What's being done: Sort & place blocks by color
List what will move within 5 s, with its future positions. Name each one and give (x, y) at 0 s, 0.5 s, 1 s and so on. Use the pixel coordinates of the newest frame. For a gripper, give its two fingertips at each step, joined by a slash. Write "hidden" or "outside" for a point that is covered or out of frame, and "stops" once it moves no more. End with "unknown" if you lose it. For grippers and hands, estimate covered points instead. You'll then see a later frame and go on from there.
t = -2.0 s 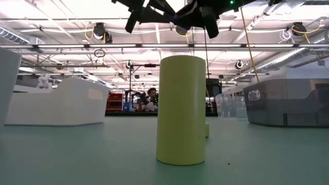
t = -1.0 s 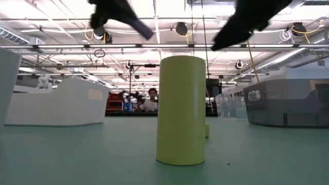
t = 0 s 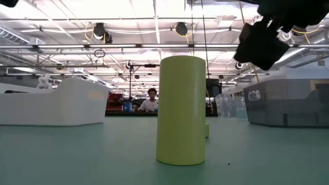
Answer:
green cylinder block: (181, 110) (181, 110) (181, 110) (181, 110) (181, 110) (181, 110) (181, 110) (182, 110) (182, 110) hidden (198, 3)
robot's left gripper: outside outside outside outside outside outside outside outside outside (72, 9)/outside outside
robot's right gripper: (258, 4)/(237, 50) (243, 2)/(223, 51) (245, 4)/(223, 51) (245, 4)/(222, 51) (248, 2)/(221, 47) (222, 24)/(193, 56) (214, 24)/(178, 64) (168, 47)/(146, 76) (158, 23)/(150, 39) outside outside

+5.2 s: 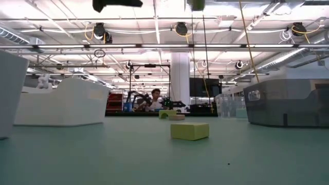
green cylinder block: (198, 3) (256, 64) (282, 91) (307, 118) (308, 118) (308, 118) (312, 118) stops
robot's left gripper: (143, 4)/outside (146, 29)/(154, 20) (149, 46)/(158, 40) (150, 47)/(159, 40) (148, 49)/(156, 44) (142, 55)/(149, 51) (136, 59)/(142, 57) (135, 58)/(141, 55) (134, 60)/(140, 56) (148, 47)/(154, 39) (171, 4)/outside
robot's right gripper: outside (246, 62)/(246, 63) (284, 85)/(285, 87) (309, 60)/(315, 73) outside outside outside outside (278, 47)/(280, 56) outside outside

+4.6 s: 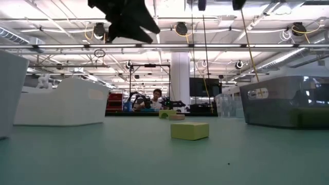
purple rectangular block: (202, 2) hidden hidden hidden hidden hidden (138, 14) (65, 8) hidden hidden hidden
robot's left gripper: (152, 41)/(159, 32) outside outside outside outside outside outside (40, 14)/outside outside outside (111, 21)/outside
robot's right gripper: outside outside outside outside outside outside/(187, 4) (216, 30)/(213, 43) (208, 28)/(205, 41) (202, 39)/(201, 48) (201, 47)/(201, 55) (200, 49)/(200, 56)

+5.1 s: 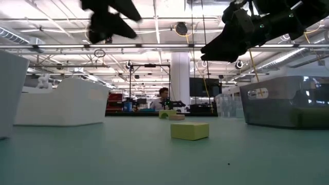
pink block: (177, 117) (177, 117) (177, 117) (177, 117) (176, 117) (177, 108) (185, 72) hidden hidden hidden hidden
robot's left gripper: (135, 35)/(138, 19) (169, 72)/(174, 68) (176, 94)/(187, 89) (173, 108)/(186, 107) (170, 118)/(184, 118) (174, 119)/(181, 118) (187, 57)/(193, 54) outside (176, 11)/(180, 4) (77, 65)/(82, 65) (54, 86)/(59, 89)
robot's right gripper: (200, 51)/(201, 58) (206, 67)/(207, 72) (206, 73)/(209, 77) (209, 79)/(212, 82) (209, 78)/(211, 82) (208, 78)/(211, 81) (209, 78)/(212, 82) (208, 78)/(211, 81) (207, 76)/(210, 80) (197, 59)/(198, 67) (190, 58)/(188, 66)

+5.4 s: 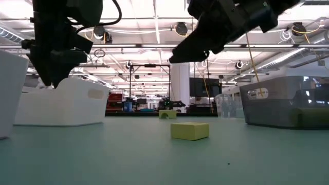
green square block: (190, 131) (190, 131) (189, 130) (188, 128) (183, 89) (172, 31) hidden (223, 44) (277, 93) (289, 110) (291, 118)
robot's left gripper: (48, 86)/(59, 93) (49, 86)/(58, 92) (45, 85)/(52, 91) (46, 86)/(52, 91) (47, 86)/(54, 90) (87, 81)/(96, 81) (149, 39)/(157, 29) (156, 39)/(165, 30) (156, 47)/(165, 40) stops
robot's right gripper: (172, 52)/(170, 60) (194, 53)/(169, 64) (187, 125)/(167, 119) (194, 135)/(182, 131) (176, 89)/(172, 87) (168, 1)/(170, 2) (180, 9)/(182, 9) (222, 48)/(224, 50) (277, 93)/(278, 95) (284, 102)/(285, 103) (237, 61)/(239, 69)

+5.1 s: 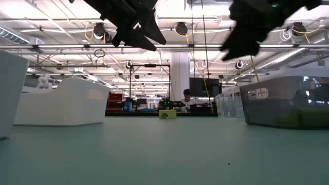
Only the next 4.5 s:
green arch block: (168, 114) (168, 114) (168, 114) (168, 114) (168, 114) (166, 91) (180, 34) hidden (222, 41) (252, 54)
robot's right gripper: (220, 51)/(222, 60) (183, 72)/(189, 79) (167, 94)/(175, 98) (164, 110)/(173, 112) (165, 114)/(172, 115) (164, 95)/(167, 96) (176, 33)/(178, 37) outside outside/(206, 2) (252, 32)/(250, 45)

